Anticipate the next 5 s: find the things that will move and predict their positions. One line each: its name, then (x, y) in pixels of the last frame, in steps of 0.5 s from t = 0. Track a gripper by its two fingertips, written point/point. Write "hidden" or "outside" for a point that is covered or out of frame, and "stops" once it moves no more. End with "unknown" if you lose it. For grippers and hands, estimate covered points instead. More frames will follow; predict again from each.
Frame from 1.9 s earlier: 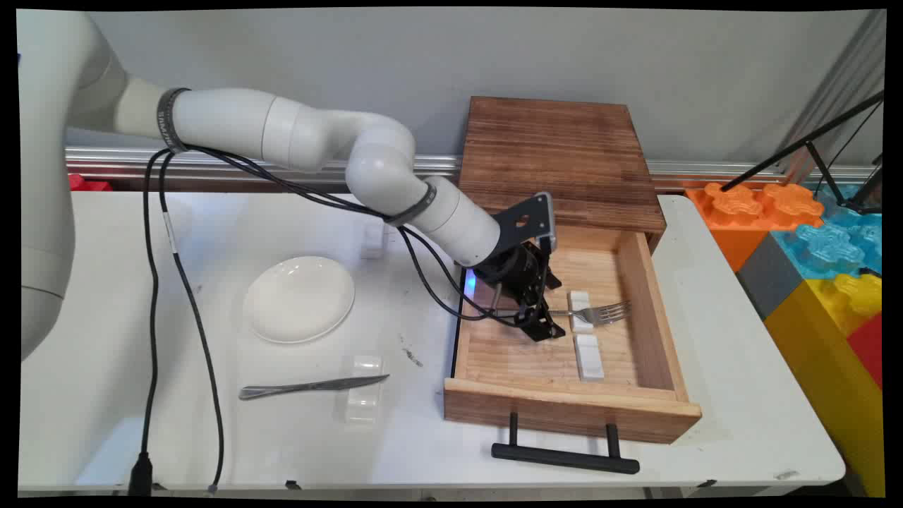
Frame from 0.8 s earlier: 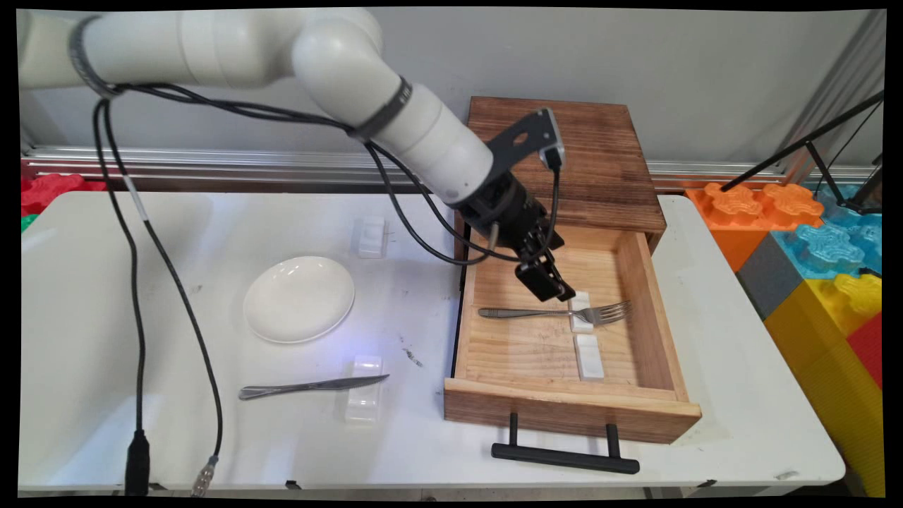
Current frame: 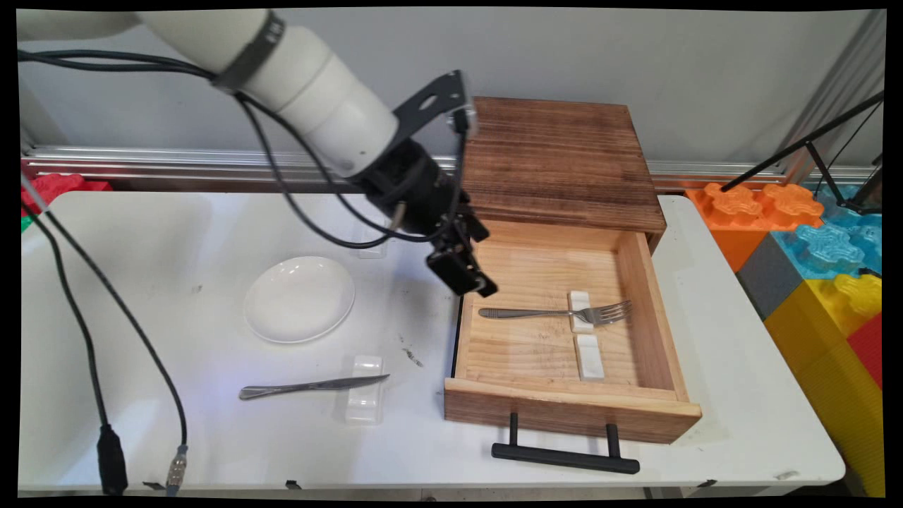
black robot gripper: (495, 289)/(488, 236) (413, 307)/(414, 250) (341, 331)/(350, 272) (291, 349)/(306, 290) (274, 366)/(291, 307) (272, 384)/(289, 326) (272, 402)/(289, 344) (284, 407)/(299, 350) (296, 409)/(308, 353) (303, 409)/(314, 354) (308, 406)/(317, 359)

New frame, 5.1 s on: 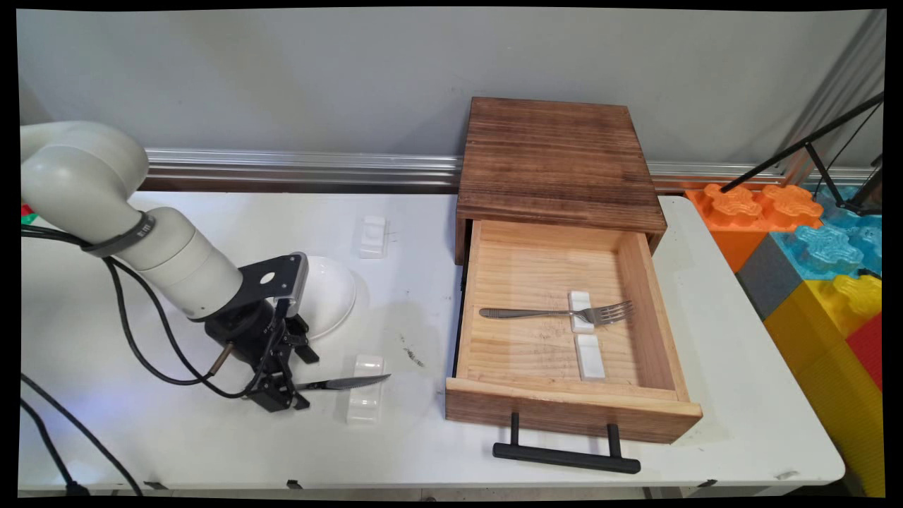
silver table knife: (313, 385) (314, 384) (315, 379) (337, 354) (360, 330) (392, 312) (441, 308) (496, 304) (544, 308) (558, 318) (568, 329)
black robot gripper: (309, 405)/(317, 360) (311, 388)/(314, 378) (312, 383)/(315, 375) (334, 359)/(336, 350) (355, 335)/(358, 326) (386, 318)/(388, 308) (434, 315)/(437, 305) (489, 311)/(490, 301) (537, 315)/(537, 306) (551, 325)/(551, 315) (561, 336)/(561, 326)

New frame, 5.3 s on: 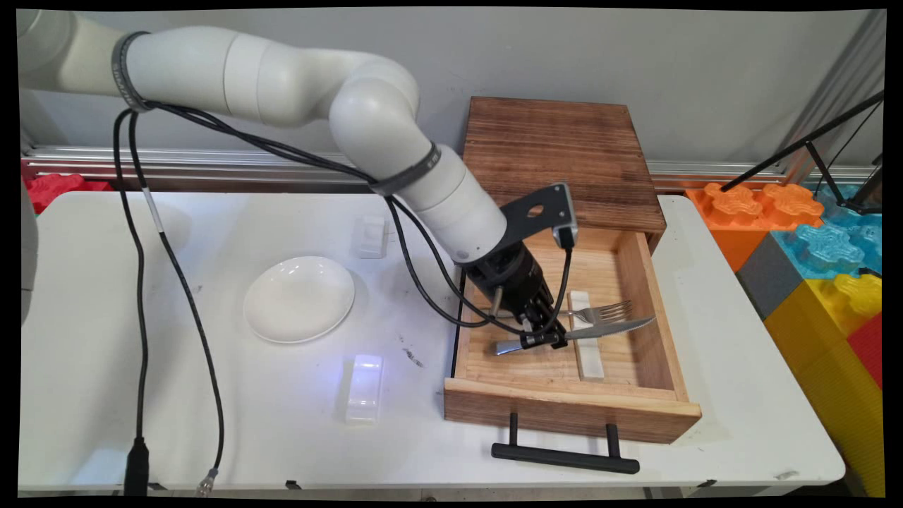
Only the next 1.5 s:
silver table knife: (573, 334) (568, 342) (563, 350) (559, 356)
black robot gripper: (566, 341)/(566, 332) (562, 349)/(562, 339) (558, 356)/(558, 346) (555, 361)/(555, 351)

